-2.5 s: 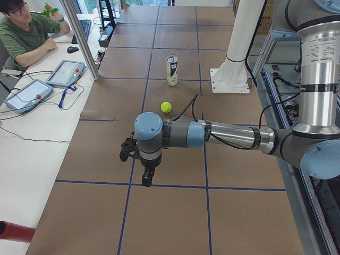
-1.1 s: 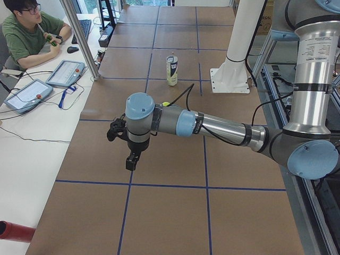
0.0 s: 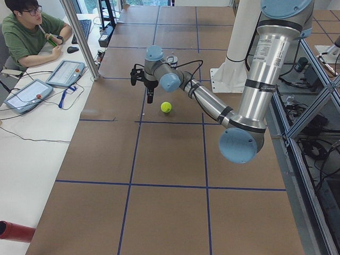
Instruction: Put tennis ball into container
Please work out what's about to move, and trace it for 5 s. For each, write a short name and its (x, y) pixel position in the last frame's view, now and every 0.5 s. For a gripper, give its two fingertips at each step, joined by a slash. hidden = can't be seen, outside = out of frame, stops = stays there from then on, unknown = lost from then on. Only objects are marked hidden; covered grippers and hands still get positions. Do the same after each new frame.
yellow tennis ball: (166, 107) (166, 107) (166, 107) (166, 107) (166, 107) (166, 104) (166, 90) (167, 76) (170, 63) (170, 58) (171, 54)
black robot gripper: (150, 103)/(151, 99) (155, 106)/(157, 101) (161, 108)/(162, 104) (163, 111)/(164, 106) (166, 114)/(166, 108) (166, 110)/(167, 105) (166, 96)/(167, 91) (168, 83)/(168, 77) (171, 70)/(171, 64) (172, 64)/(171, 59) (173, 59)/(172, 54)

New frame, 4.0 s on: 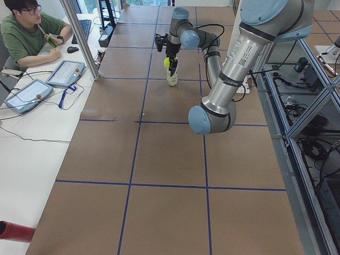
yellow tennis ball: (169, 63) (170, 59) (171, 55) (171, 53) (172, 62) (172, 62) (172, 62) hidden hidden hidden (172, 62)
black robot gripper: (171, 71)/(171, 64) (172, 65)/(171, 59) (173, 59)/(172, 54) (173, 55)/(172, 50) (175, 55)/(171, 49) (176, 56)/(171, 50) (161, 71)/(162, 66) (134, 107)/(137, 100) (132, 139)/(136, 132) (146, 167)/(148, 160) (159, 196)/(160, 188)

